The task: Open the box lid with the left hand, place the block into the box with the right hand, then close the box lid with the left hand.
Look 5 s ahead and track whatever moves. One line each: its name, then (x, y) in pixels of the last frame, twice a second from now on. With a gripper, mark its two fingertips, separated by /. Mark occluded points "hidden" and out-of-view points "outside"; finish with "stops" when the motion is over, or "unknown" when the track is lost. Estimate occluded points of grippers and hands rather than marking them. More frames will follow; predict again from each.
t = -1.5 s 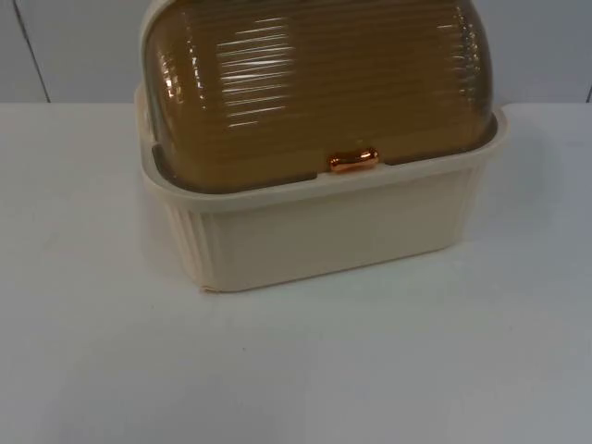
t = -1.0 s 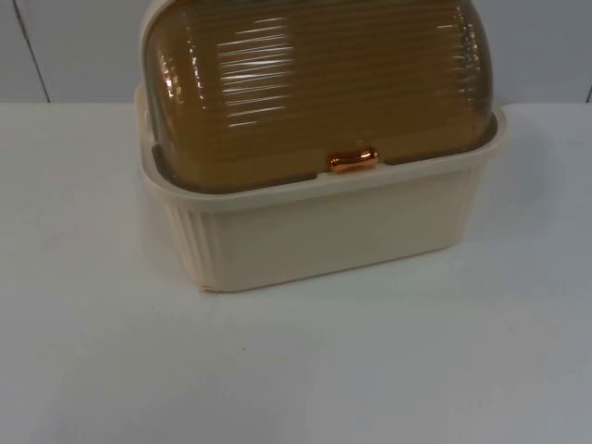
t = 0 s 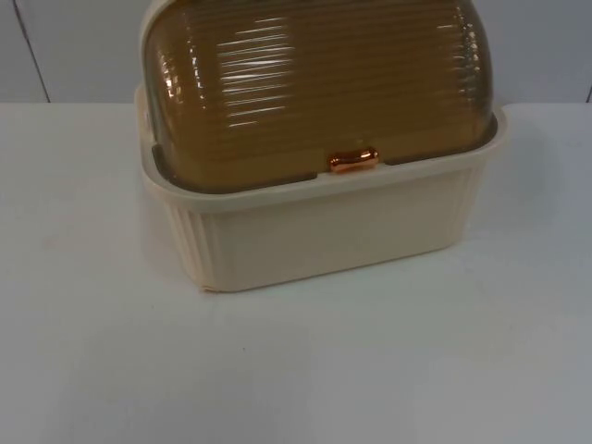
left gripper: outside outside outside outside outside outside outside (265, 152)/(225, 19) (328, 193)/(308, 50) (357, 231)/(338, 103) (360, 219)/(349, 154)

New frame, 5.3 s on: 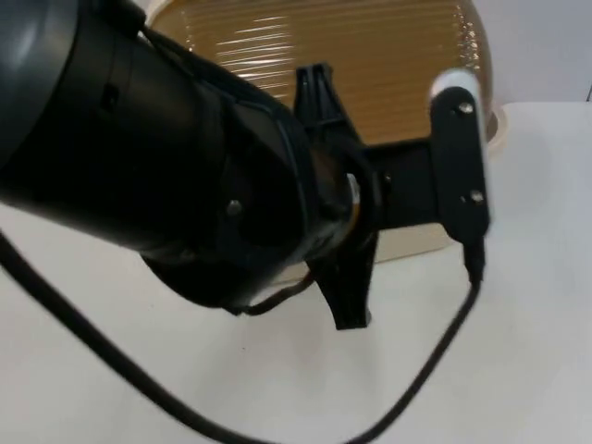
amber translucent box lid: (318, 89) (318, 89) (318, 89) (318, 89) (318, 86) (318, 73) (318, 59) (314, 28) stops
left gripper: (352, 207)/(344, 172) (356, 192)/(350, 163) (358, 179)/(353, 157) (351, 178)/(347, 157) (346, 171)/(342, 153) (345, 143)/(341, 125) (344, 116)/(339, 97) (327, 41)/(322, 23) (311, 19)/(305, 2) outside outside

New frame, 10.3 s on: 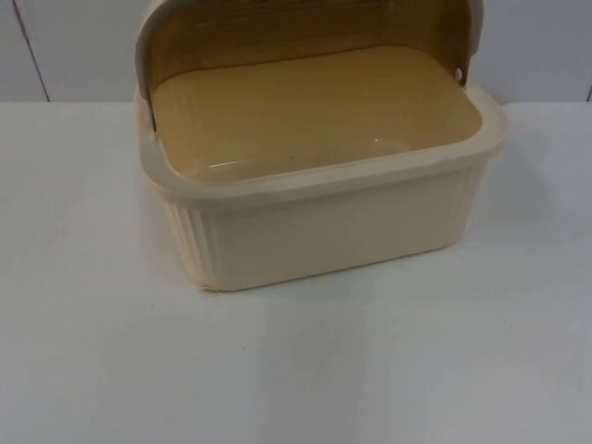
red block: hidden hidden hidden hidden hidden (470, 40) (435, 60) (378, 95) (364, 104) (353, 172) (337, 170)
right gripper: outside outside outside outside outside (463, 31)/(470, 43) (427, 56)/(435, 60) (367, 98)/(376, 89) (352, 111)/(362, 97) (340, 106)/(365, 94) (380, 87)/(404, 71)

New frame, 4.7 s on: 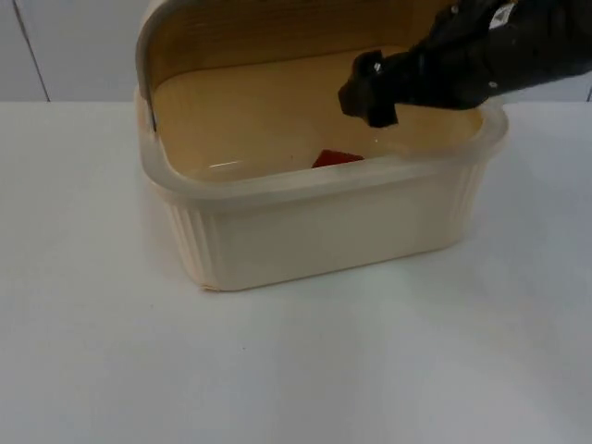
right gripper: (343, 101)/(368, 88) (405, 78)/(427, 60) outside outside outside outside outside outside outside outside outside

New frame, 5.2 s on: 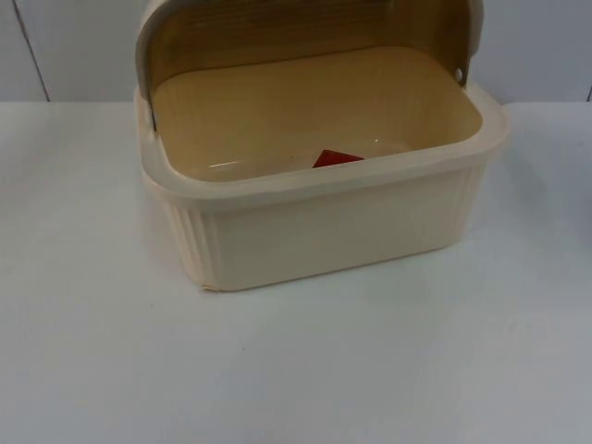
amber translucent box lid: (310, 30) (310, 30) (310, 30) (310, 30) (310, 30) (310, 28) (310, 27) (311, 25) (314, 30) (317, 60) (318, 89)
left gripper: outside outside outside outside outside outside outside outside outside (335, 79)/(325, 63) (317, 154)/(308, 139)

